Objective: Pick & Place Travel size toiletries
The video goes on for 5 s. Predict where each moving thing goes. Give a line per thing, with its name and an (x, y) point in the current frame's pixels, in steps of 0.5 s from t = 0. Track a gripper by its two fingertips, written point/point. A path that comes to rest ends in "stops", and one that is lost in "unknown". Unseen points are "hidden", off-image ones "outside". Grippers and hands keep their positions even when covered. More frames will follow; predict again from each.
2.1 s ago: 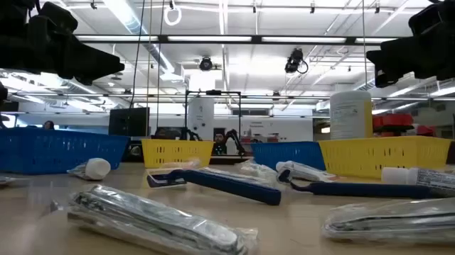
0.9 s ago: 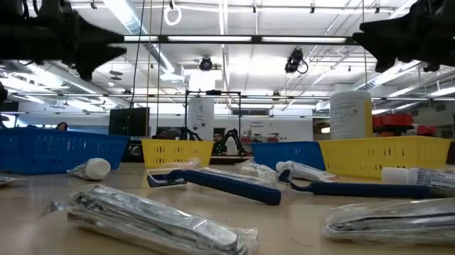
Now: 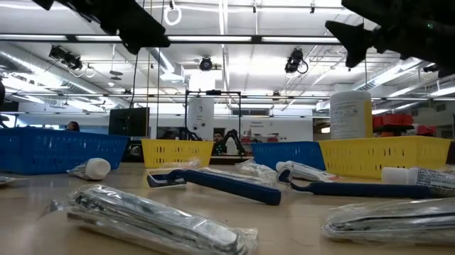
white toothpaste tube: (89, 169) (89, 169) (89, 169) (88, 169) (82, 170) (105, 141) (99, 113) (88, 91) hidden hidden hidden
robot's left gripper: (171, 45)/(165, 34) (157, 81)/(144, 64) (127, 142)/(103, 140) (106, 168)/(79, 170) (100, 178)/(81, 181) (118, 154)/(110, 154) (133, 98)/(131, 97) (95, 111)/(97, 110) (77, 155)/(80, 154) (70, 158)/(75, 157) (95, 133)/(102, 129)
robot's right gripper: (339, 3)/(324, 24) (307, 23)/(296, 42) (305, 31)/(294, 47) (304, 34)/(295, 49) (305, 40)/(295, 55) (304, 43)/(295, 56) (305, 46)/(296, 59) (302, 48)/(294, 60) stops

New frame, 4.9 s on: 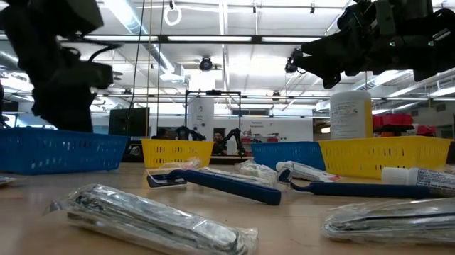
blue plastic basket: (60, 151) (60, 151) (60, 151) (62, 151) (75, 151) (83, 151) stops
plastic-wrapped toothbrush: (174, 169) (174, 169) (174, 169) (174, 169) (174, 169) (174, 169) (174, 169) (172, 169) (171, 169) (162, 166) (166, 141)
robot's left gripper: (88, 143)/(95, 140) (136, 92)/(144, 84) (176, 118)/(187, 109) (182, 154)/(196, 150) (189, 150)/(203, 147) (201, 131)/(216, 127) (196, 155)/(211, 155) (183, 159)/(197, 161) (179, 165)/(189, 166) (194, 164)/(195, 164) (194, 126)/(195, 126)
robot's right gripper: (300, 50)/(293, 62) (300, 50)/(293, 62) (300, 56)/(293, 68) (299, 59)/(292, 72) stops

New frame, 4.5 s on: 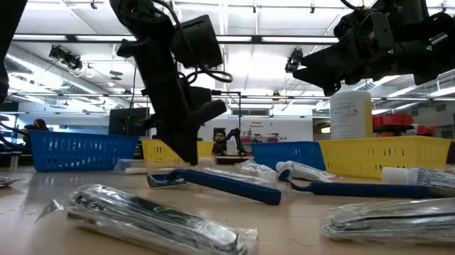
plastic-wrapped toothbrush: (162, 166) (166, 141) (169, 115) (174, 126) (178, 138) (182, 147) stops
robot's left gripper: (194, 164)/(195, 164) (194, 126)/(195, 126) (195, 110)/(196, 110) (202, 112)/(202, 112) (192, 138)/(196, 140) (183, 136)/(193, 141) (180, 100)/(188, 102) (195, 89)/(202, 87) (179, 79)/(179, 78) (168, 85)/(167, 84) (191, 81)/(191, 76)
robot's right gripper: (299, 63)/(292, 74) (300, 62)/(292, 75) (300, 63)/(292, 75) (300, 63)/(292, 75) (300, 63)/(292, 76) (300, 63)/(292, 76) (298, 68)/(292, 81) (297, 73)/(292, 86) (302, 70)/(294, 84) (297, 47)/(287, 66) (331, 97)/(306, 116)

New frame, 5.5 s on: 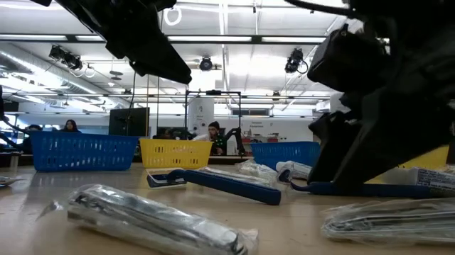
blue disposable razor: (354, 188) (353, 187) (336, 184) (310, 136) (287, 92) (298, 125) hidden hidden hidden hidden hidden
robot's right gripper: (341, 190)/(315, 190) (338, 201)/(322, 195) (322, 192)/(318, 190) (294, 135)/(291, 135) (274, 95)/(275, 95) (282, 130)/(283, 130) (283, 153)/(284, 152) (284, 159)/(286, 158) (279, 133)/(282, 131) (286, 90)/(280, 98) (391, 71)/(360, 99)

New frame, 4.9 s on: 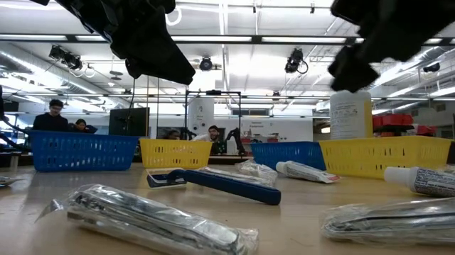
plastic-wrapped nail clipper: (235, 178) (235, 178) (235, 178) (235, 178) (235, 178) (235, 178) (235, 178) (235, 178) (238, 178) (245, 176) (262, 167)
robot's left gripper: (191, 82)/(194, 75) (193, 80)/(195, 75) (192, 43)/(192, 34) (182, 60)/(182, 51) (180, 60)/(179, 51) (178, 53)/(181, 46) stops
robot's right gripper: (361, 65)/(335, 90) outside/(427, 141) outside/(426, 162) outside/(408, 148) (407, 108)/(364, 122) (316, 69)/(297, 84) (236, 120)/(233, 126) (223, 167)/(227, 165) (247, 200)/(245, 193) (248, 202)/(247, 200) (241, 161)/(240, 160)

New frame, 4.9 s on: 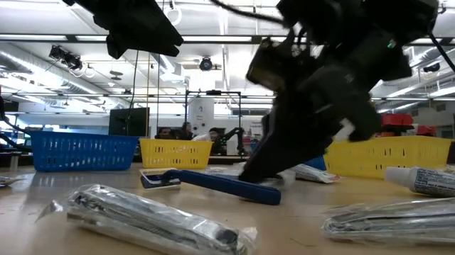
plastic-wrapped nail clipper: (250, 174) (314, 140) (365, 112) hidden hidden hidden hidden hidden hidden hidden hidden
robot's left gripper: (178, 53)/(182, 43) (178, 53)/(182, 43) (180, 52)/(184, 43) (179, 52)/(184, 43) (179, 52)/(184, 43) (177, 53)/(182, 41) (161, 43)/(165, 28) (107, 43)/(113, 22) (25, 105)/(29, 92) outside outside
robot's right gripper: (243, 182)/(242, 181) (292, 101)/(292, 102) (366, 131)/(367, 131) (365, 165)/(369, 163) (352, 144)/(357, 141) (309, 92)/(312, 99) (318, 83)/(317, 92) stops

